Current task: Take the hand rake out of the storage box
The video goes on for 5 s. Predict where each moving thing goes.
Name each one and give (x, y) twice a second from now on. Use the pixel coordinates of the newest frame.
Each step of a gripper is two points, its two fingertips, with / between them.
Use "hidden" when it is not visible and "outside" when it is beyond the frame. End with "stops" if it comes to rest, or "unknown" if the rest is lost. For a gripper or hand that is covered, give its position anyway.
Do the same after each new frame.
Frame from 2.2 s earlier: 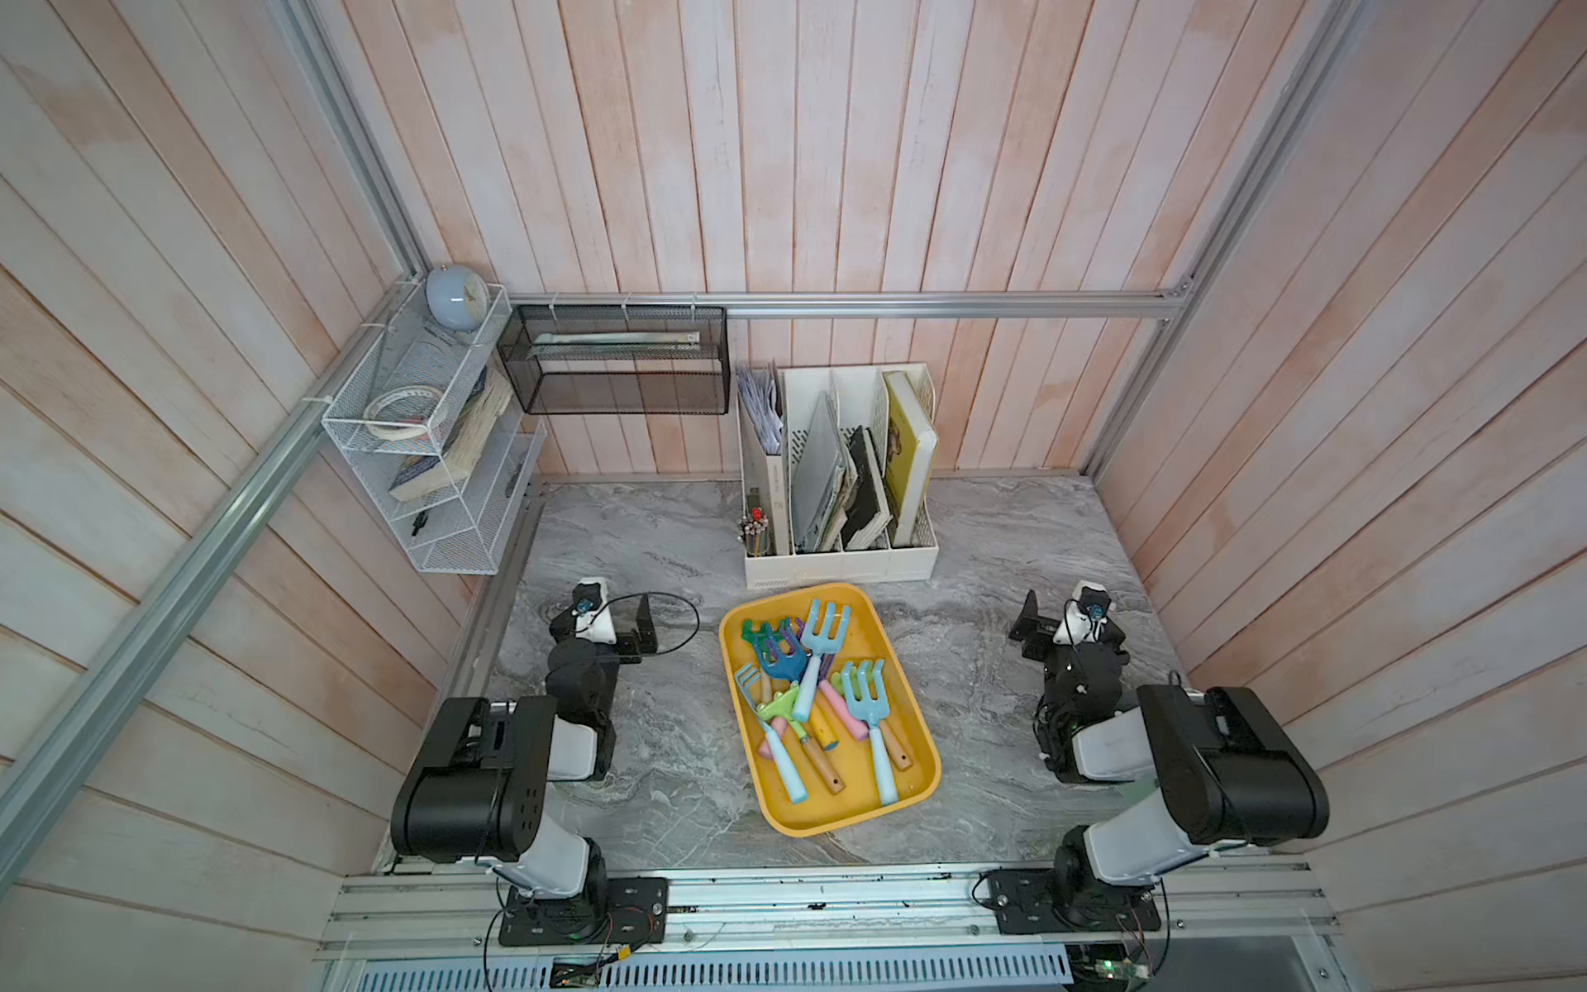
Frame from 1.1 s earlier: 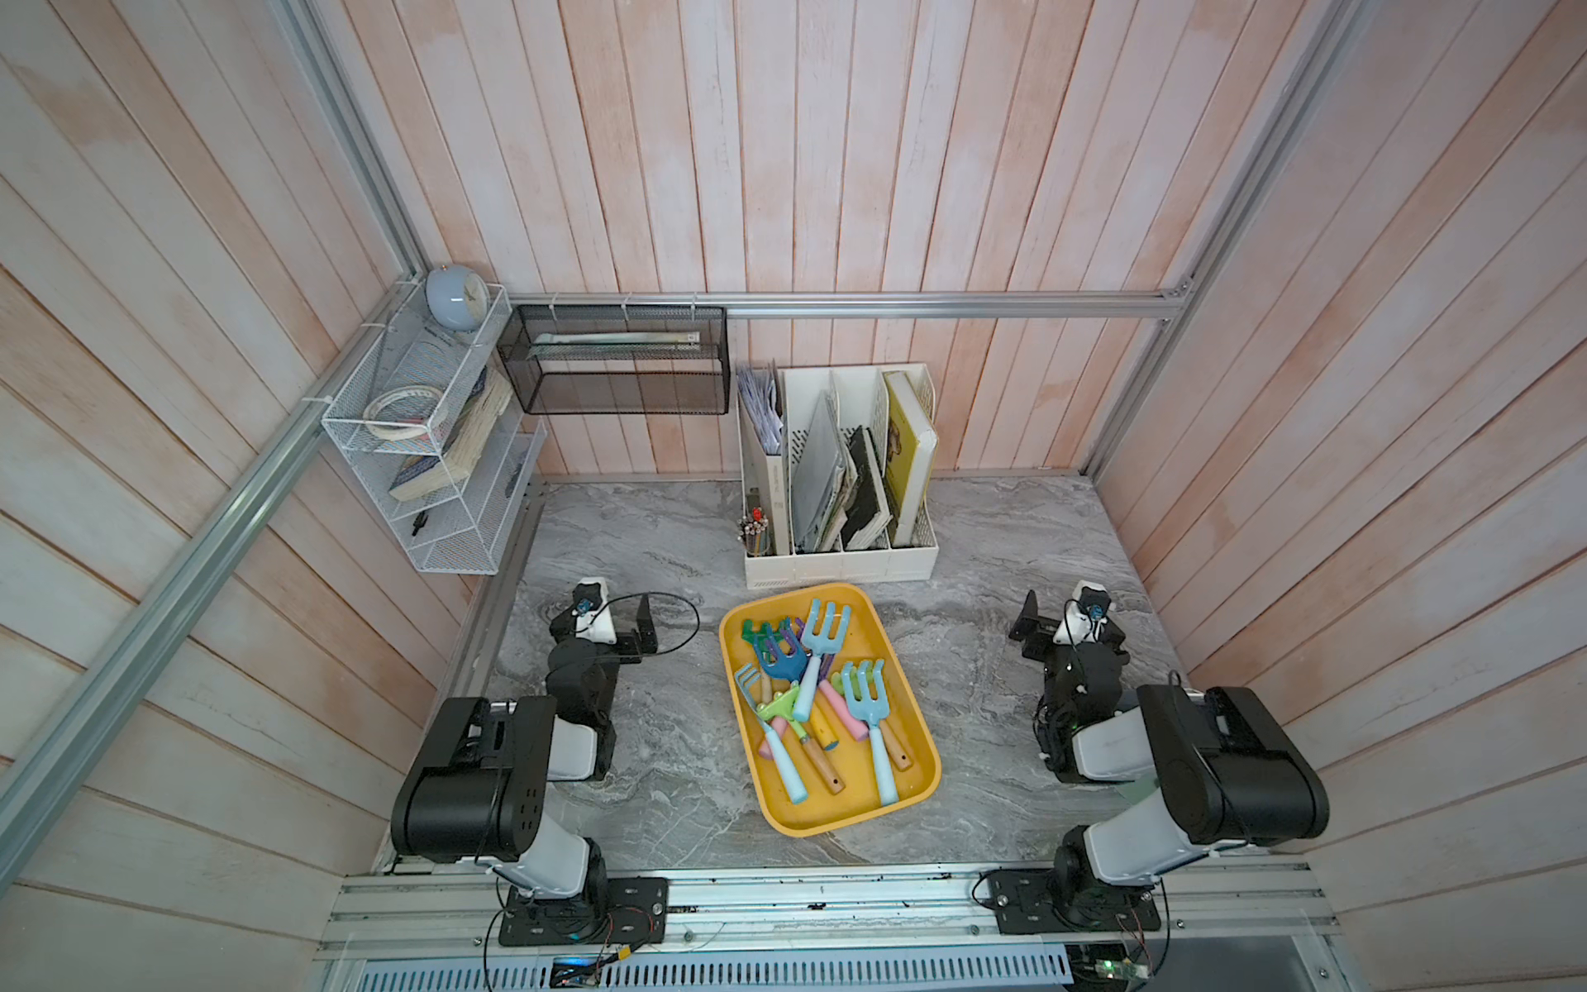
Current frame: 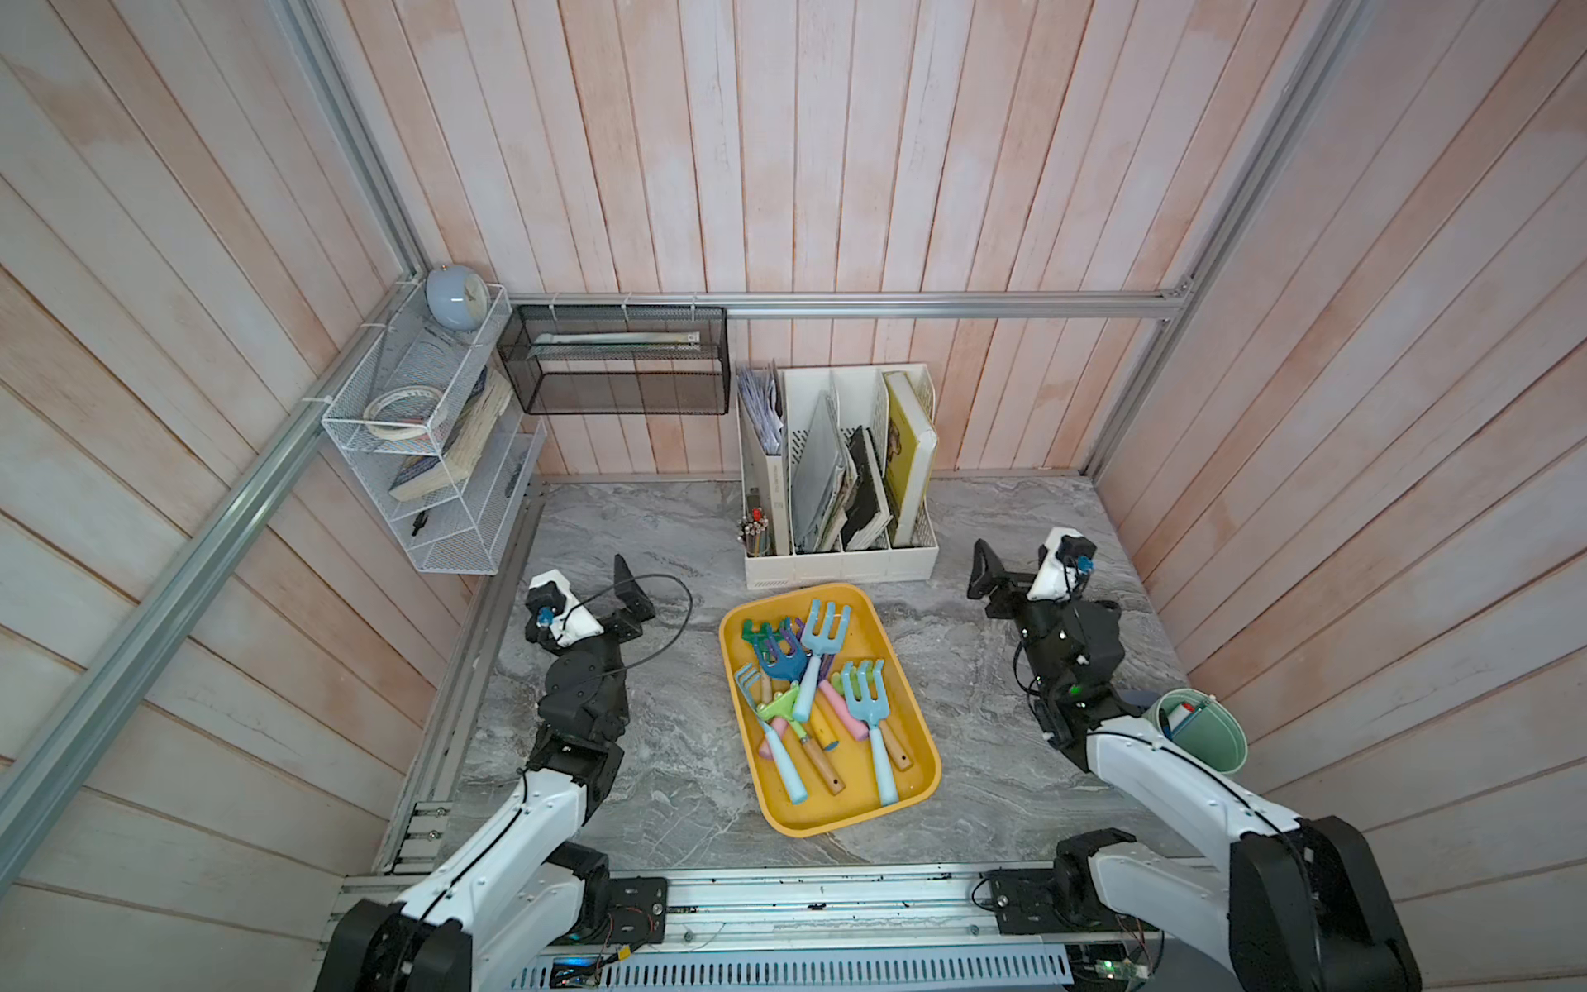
yellow storage box: (828, 707) (828, 707) (804, 711) (818, 713) (843, 714) (848, 714) (763, 685) (694, 662) (692, 660) (684, 652) (671, 636)
light blue hand fork: (816, 655) (816, 655) (800, 659) (814, 661) (836, 662) (856, 662) (766, 639) (694, 619) (694, 618) (687, 611) (677, 596)
green rake with wooden handle: (801, 734) (801, 734) (777, 738) (789, 740) (811, 742) (826, 734) (742, 720) (674, 708) (672, 704) (663, 696) (649, 679)
light blue hand fork: (769, 732) (769, 732) (745, 732) (758, 733) (781, 734) (793, 724) (707, 715) (636, 706) (632, 702) (624, 694) (612, 676)
robot's left gripper: (555, 583)/(620, 559) (628, 616)/(682, 598) (626, 635)/(680, 614) (611, 638)/(663, 612) (617, 639)/(669, 614) (621, 638)/(672, 614) (602, 642)/(654, 613) (599, 648)/(652, 618) (599, 647)/(652, 617) stops
robot's right gripper: (976, 543)/(1036, 548) (866, 675)/(905, 669) (859, 697)/(877, 694) (841, 695)/(847, 694) (909, 700)/(915, 700) (912, 708)/(918, 708) (796, 677)/(801, 676) (741, 627)/(766, 624) (782, 700)/(823, 667) (748, 748)/(785, 698) (712, 715)/(757, 675)

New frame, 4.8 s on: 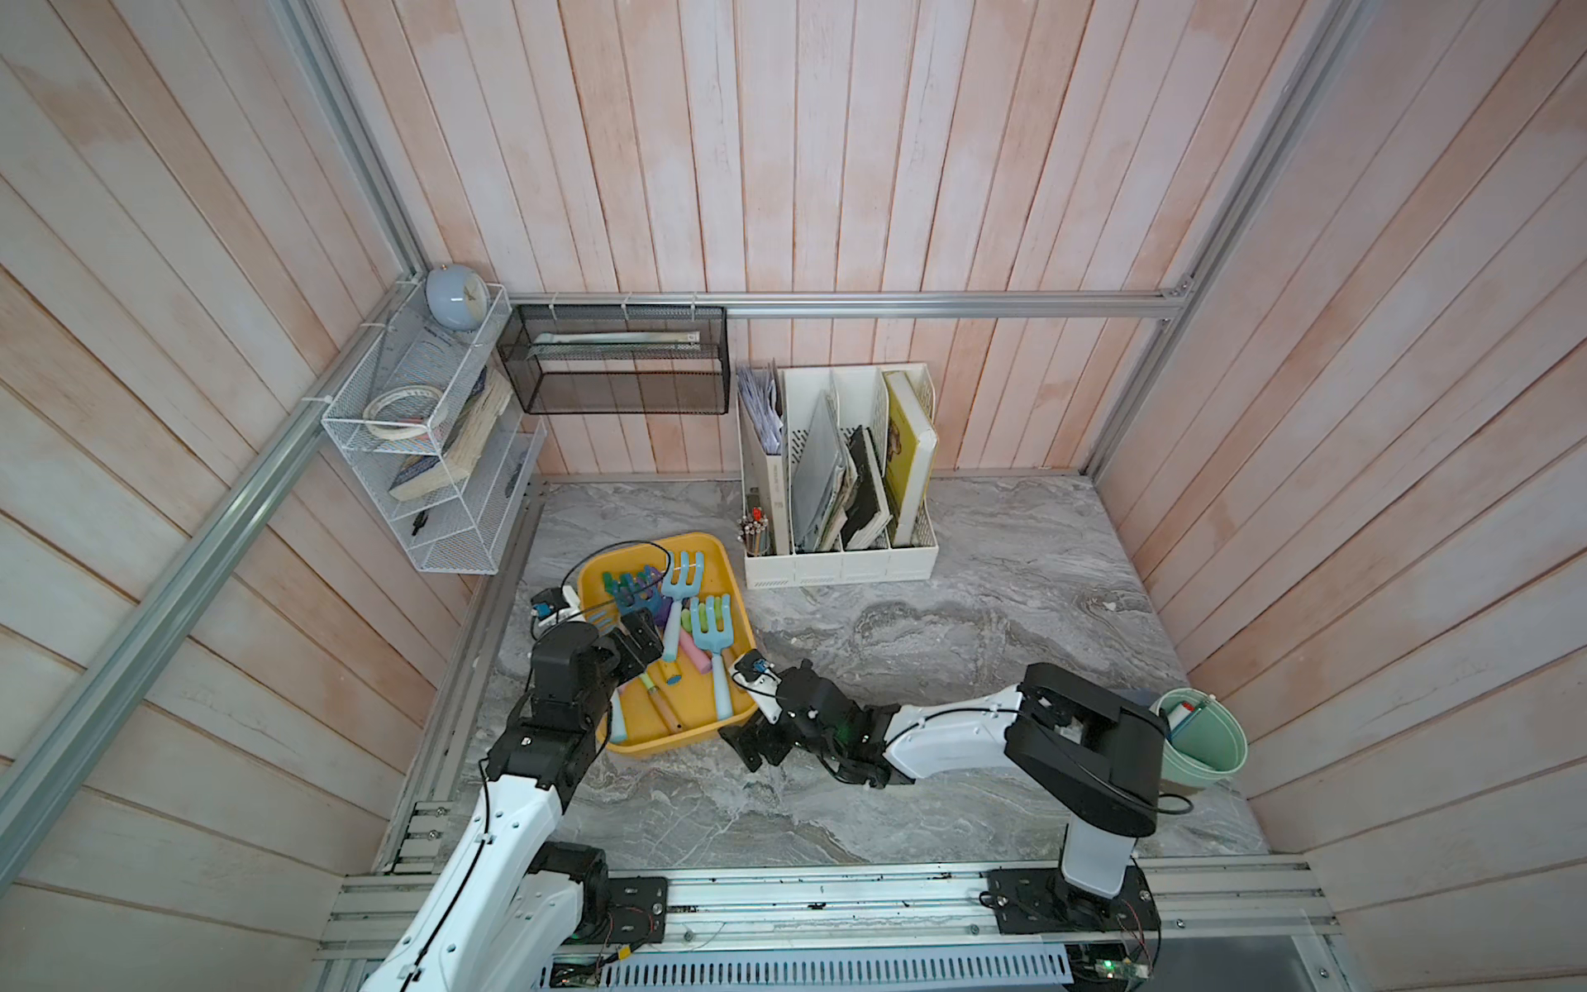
yellow storage box: (672, 640) (669, 629) (667, 619) (665, 600) (660, 556) stops
light blue hand fork: (677, 600) (676, 590) (675, 579) (677, 563) (674, 518) stops
green rake with wooden handle: (650, 684) (648, 671) (646, 658) (645, 635) (645, 585) stops
light blue hand fork: (612, 682) (611, 666) (609, 650) (608, 630) (608, 575) stops
robot's left gripper: (595, 643)/(648, 613) (556, 644)/(604, 604) (565, 617)/(585, 596) (579, 576)/(587, 568) (579, 526)/(595, 514) (572, 532)/(602, 511) (653, 539)/(676, 529) stops
robot's right gripper: (720, 732)/(760, 686) (712, 704)/(761, 671) (710, 691)/(757, 659) (716, 670)/(752, 649) (706, 658)/(739, 634) (720, 665)/(754, 634) (761, 669)/(802, 634) (792, 670)/(836, 637) stops

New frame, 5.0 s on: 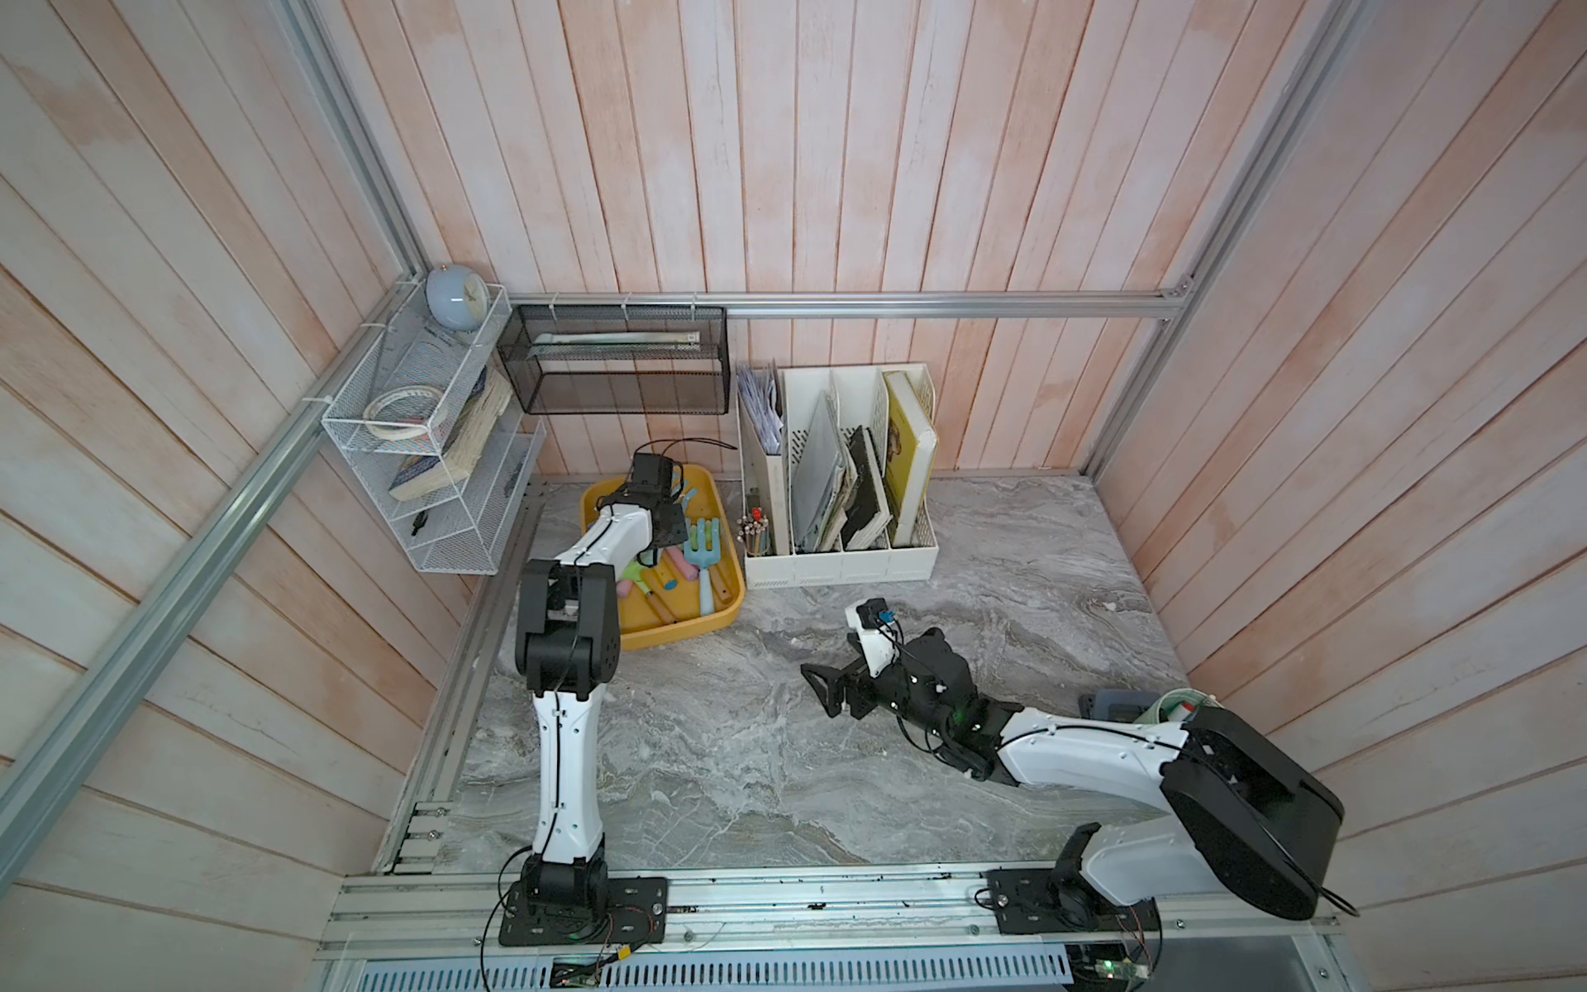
light blue hand fork: (677, 523) hidden hidden (729, 689) (727, 734) (729, 737) (725, 741) (693, 739) (675, 739) stops
robot's left gripper: (649, 535)/(672, 531) (653, 543)/(665, 541) (641, 567)/(654, 561) (724, 713)/(738, 710) (716, 756)/(737, 747) (699, 745)/(739, 732) (710, 748)/(740, 743) (679, 754)/(699, 748) (658, 759)/(686, 749) stops
robot's right gripper: (802, 669)/(846, 639) (807, 664)/(852, 635) (810, 658)/(854, 629) (832, 659)/(876, 633) (839, 661)/(885, 636) (841, 661)/(887, 637) (849, 668)/(895, 646) (854, 665)/(902, 644) stops

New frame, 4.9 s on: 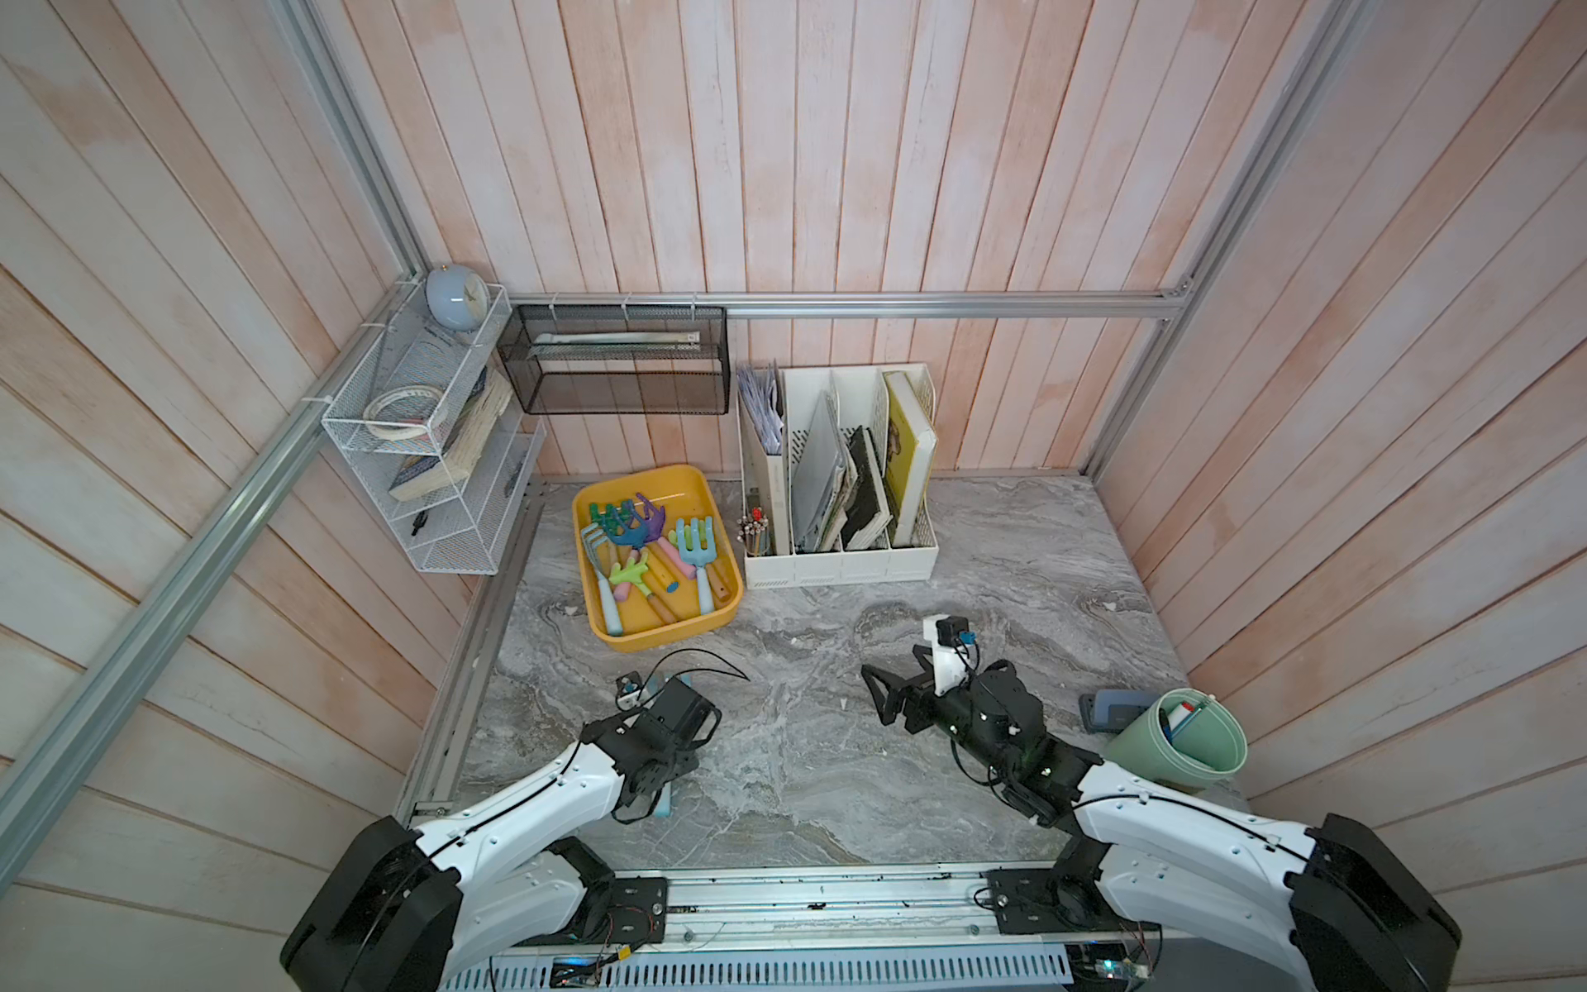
green rake with wooden handle: (645, 590) (645, 590) (645, 590) (645, 590) (645, 590) (646, 585) (681, 557) (735, 699) (738, 736) stops
robot's left gripper: (650, 760)/(674, 750) (649, 695)/(694, 676) (625, 595)/(659, 579) (641, 606)/(663, 596) (642, 597)/(654, 591) (638, 588)/(649, 584) (660, 542)/(671, 538) (755, 707)/(766, 707) (734, 729)/(746, 728) (712, 709)/(747, 705) (717, 746)/(748, 746)
robot's right gripper: (864, 668)/(913, 649) (864, 669)/(912, 650) (867, 666)/(916, 648) (879, 654)/(930, 638) (891, 641)/(942, 631) stops

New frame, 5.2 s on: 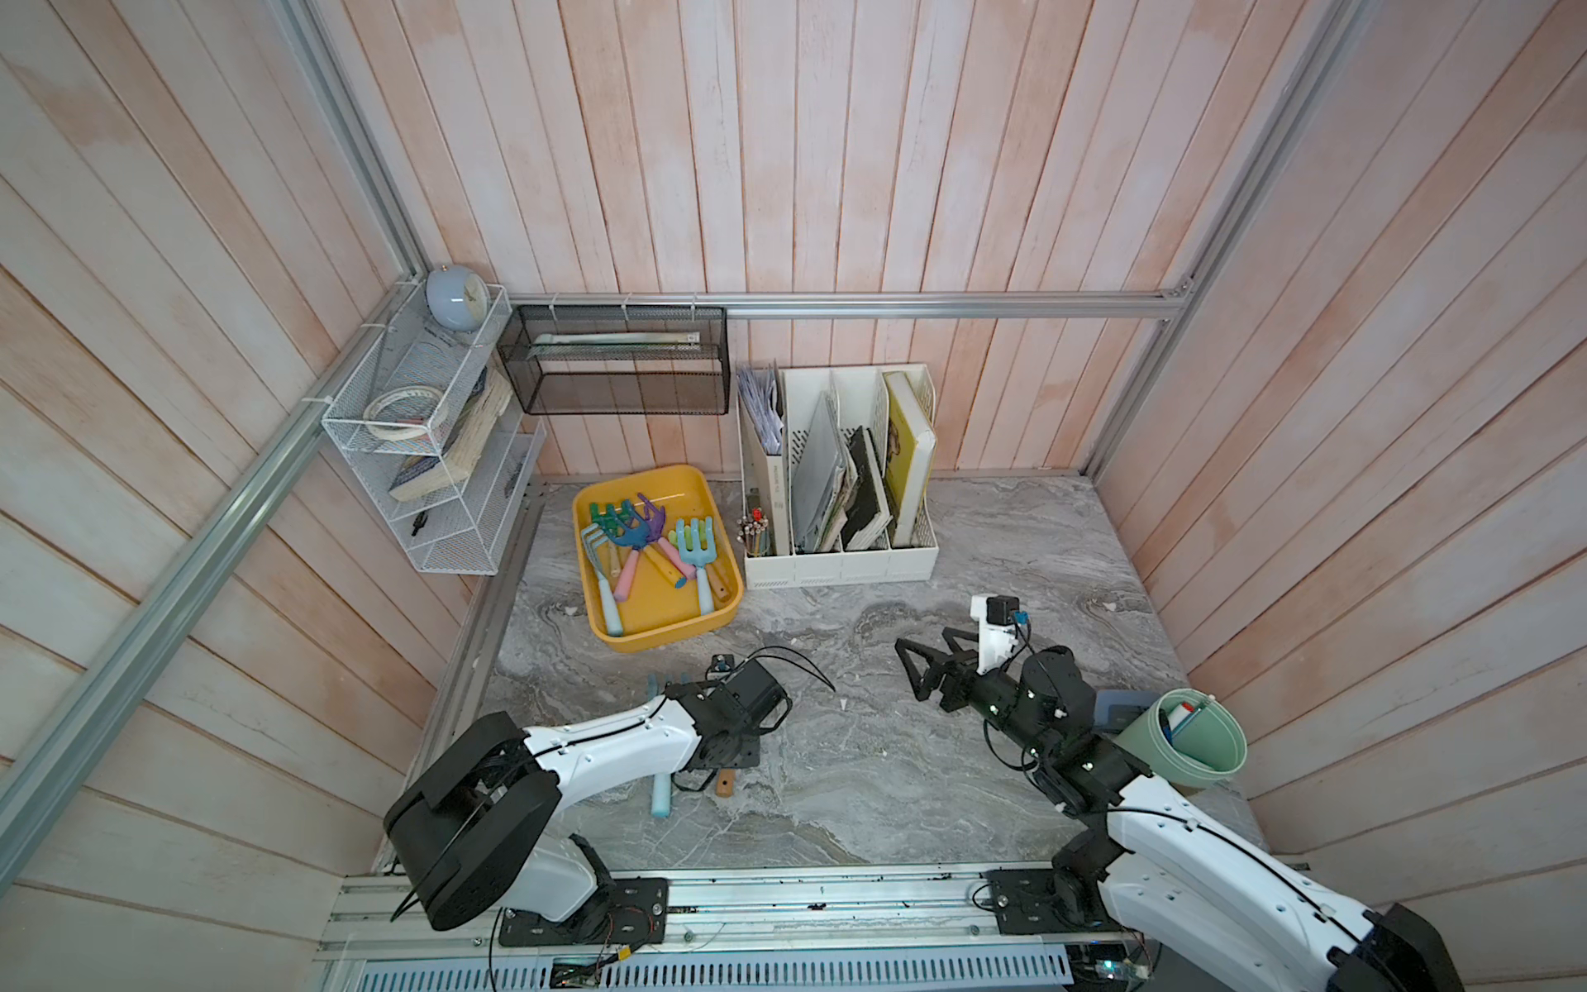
light blue hand fork: (603, 580) (603, 580) (603, 580) (603, 580) (603, 580) (605, 580) (610, 575) (616, 563) (682, 605) (762, 661) (813, 695)
robot's left gripper: (718, 746)/(740, 746) (714, 742)/(730, 740) (691, 738)/(728, 733) (684, 721)/(723, 716) (631, 579)/(658, 570) (602, 583)/(622, 575) (600, 598)/(616, 592) (608, 587)/(620, 583) (740, 572)/(751, 571) (818, 701)/(828, 699) (805, 713)/(820, 709)

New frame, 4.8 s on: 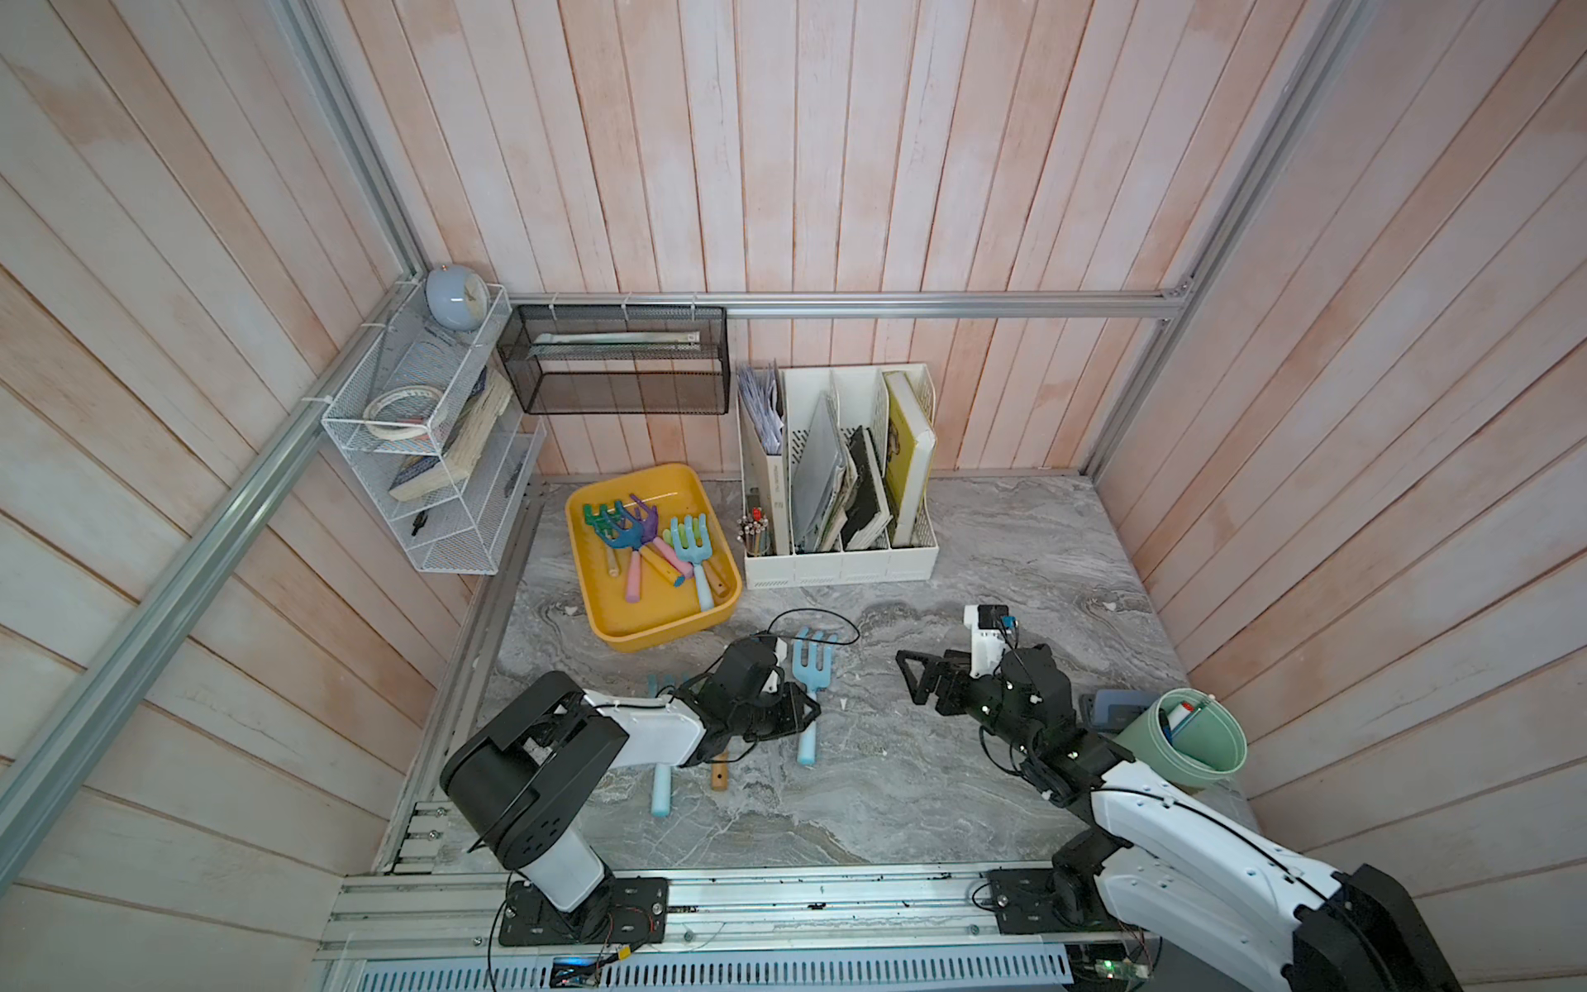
light blue hand fork: (811, 694) (817, 697) (823, 699) (813, 702) (791, 734) (781, 734) (771, 734) stops
robot's left gripper: (808, 714)/(820, 711) (791, 686)/(824, 682) (803, 710)/(830, 712) (807, 715)/(823, 716) (780, 744)/(793, 743) (768, 745)/(783, 744) (754, 740)/(782, 738) (720, 731)/(756, 725) (715, 739)/(750, 734) (706, 745)/(735, 741) (700, 747)/(729, 743)
robot's right gripper: (899, 655)/(944, 654) (904, 649)/(950, 649) (926, 644)/(975, 645) (935, 647)/(984, 649) (930, 656)/(977, 655) (926, 657)/(972, 656) stops

